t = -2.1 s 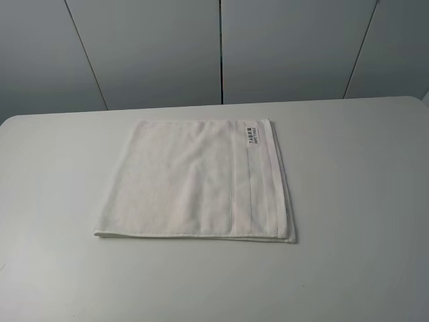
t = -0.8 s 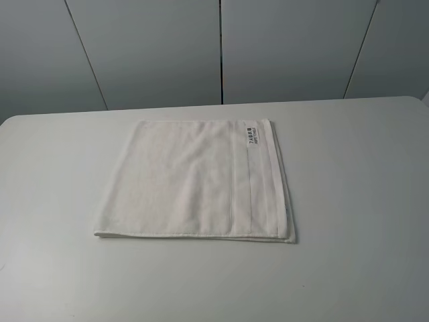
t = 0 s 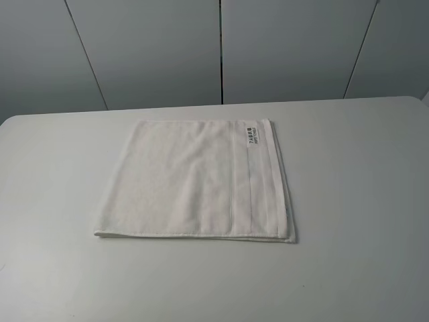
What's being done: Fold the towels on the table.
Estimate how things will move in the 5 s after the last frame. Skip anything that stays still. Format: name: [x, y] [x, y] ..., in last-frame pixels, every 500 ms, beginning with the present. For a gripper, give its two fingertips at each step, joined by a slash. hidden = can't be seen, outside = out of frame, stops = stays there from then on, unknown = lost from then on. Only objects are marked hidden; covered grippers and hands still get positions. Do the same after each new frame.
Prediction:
left gripper: outside outside outside [71, 150]/[75, 144] [99, 208]/[103, 203] [98, 227]/[103, 209] [98, 245]/[104, 214] [98, 253]/[105, 216] stops
right gripper: outside outside [388, 70]/[384, 58] [320, 155]/[313, 148] [300, 207]/[294, 203] [295, 216]/[289, 207] [289, 225]/[285, 212] [287, 235]/[284, 217] [287, 245]/[284, 224] [288, 256]/[285, 230] [289, 254]/[283, 231]

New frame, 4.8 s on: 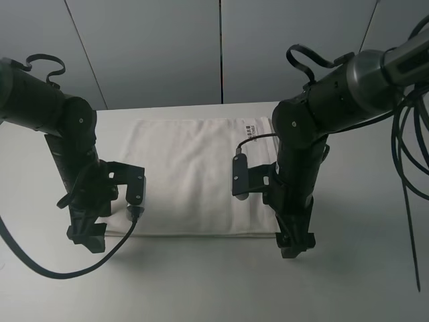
white towel: [198, 181] [197, 181] [196, 180] [196, 181] [196, 181] [196, 182] [196, 183] [198, 187] [200, 193] [200, 202] [200, 202]
left gripper: [99, 252]/[105, 215] [99, 251]/[106, 215] [100, 251]/[106, 215] [100, 251]/[106, 215] [102, 247]/[107, 215] [89, 240]/[105, 231] [90, 240]/[105, 230] [91, 240]/[105, 233] [91, 240]/[103, 237] [90, 239]/[99, 236] [95, 233]/[101, 231]
right gripper: [289, 258]/[284, 228] [290, 251]/[281, 234] [288, 246]/[277, 235] [281, 243]/[274, 227] [280, 243]/[273, 227] [280, 243]/[273, 227] [279, 243]/[273, 227] [287, 245]/[281, 230] [295, 249]/[288, 234] [296, 252]/[291, 239] [298, 240]/[293, 229]

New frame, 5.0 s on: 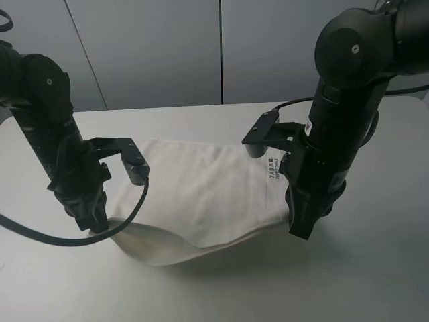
white towel: [200, 201] [201, 195] [201, 188] [200, 177] [203, 165] [204, 162] [211, 176] stops
left gripper: [96, 232]/[102, 230] [99, 207]/[105, 203] [98, 185]/[104, 179] [95, 164]/[99, 157] [100, 141]/[103, 135] [102, 133]/[103, 127] [110, 129]/[88, 127] [114, 138]/[88, 136] [118, 147]/[88, 145] [122, 156]/[88, 154] [127, 157]/[94, 155]
right gripper: [298, 237]/[294, 226] [285, 224]/[283, 215] [271, 207]/[270, 198] [259, 183]/[257, 173] [254, 158]/[252, 148] [249, 145]/[250, 138] [257, 143]/[274, 153] [265, 149]/[296, 155] [273, 155]/[317, 156] [280, 164]/[334, 161] [274, 169]/[326, 167]

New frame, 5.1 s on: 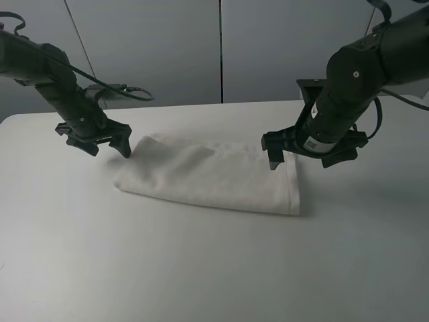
left gripper: [127, 158]/[95, 156] [134, 158]/[102, 158] [129, 162]/[98, 160] [129, 170]/[99, 167] [127, 170]/[96, 167] [127, 170]/[96, 167] [126, 170]/[95, 167] [124, 171]/[94, 167] [122, 170]/[92, 166] [124, 165]/[92, 160] [127, 163]/[95, 158]
right gripper: [273, 169]/[325, 167] [273, 169]/[325, 167] [271, 168]/[323, 167] [271, 169]/[322, 168] [263, 183]/[315, 184] [256, 175]/[306, 175] [261, 187]/[302, 185] [272, 185]/[289, 181] [275, 184]/[285, 178] stops

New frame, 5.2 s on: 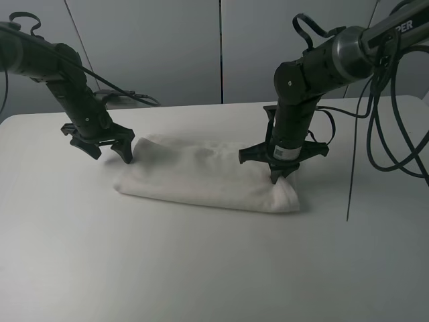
white towel: [210, 176] [209, 176] [206, 172] [196, 165] [185, 160] [179, 158] [174, 155] [171, 154] [169, 155] [170, 156] [173, 159]
right gripper: [274, 184]/[284, 178] [269, 183]/[280, 177] [249, 160]/[261, 154] [208, 145]/[223, 143] [183, 123]/[200, 124] [175, 114]/[193, 116] [160, 112]/[177, 115] [152, 110]/[169, 113] [143, 112]/[160, 116] [123, 104]/[162, 123] [124, 100]/[179, 123]

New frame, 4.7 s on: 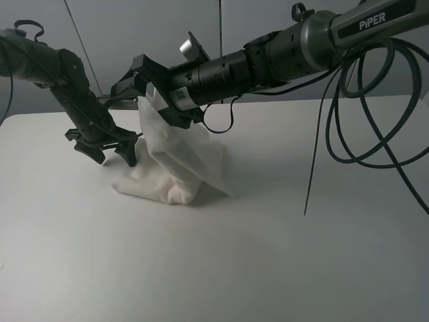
white towel: [172, 157] [174, 161] [177, 166] [179, 169] stops
left gripper: [133, 166]/[102, 163] [132, 163]/[100, 159] [130, 159]/[99, 155] [125, 151]/[93, 146] [106, 124]/[71, 117] [92, 103]/[55, 94] [67, 89]/[36, 81] [32, 76]/[13, 70] [11, 68]/[0, 64] outside outside
right gripper: [112, 94]/[170, 125] [133, 104]/[186, 120] [154, 115]/[203, 115] [180, 120]/[226, 107] [228, 108]/[275, 83] [257, 107]/[304, 75] [289, 113]/[326, 91] [329, 119]/[351, 115] [353, 123]/[366, 130] outside outside

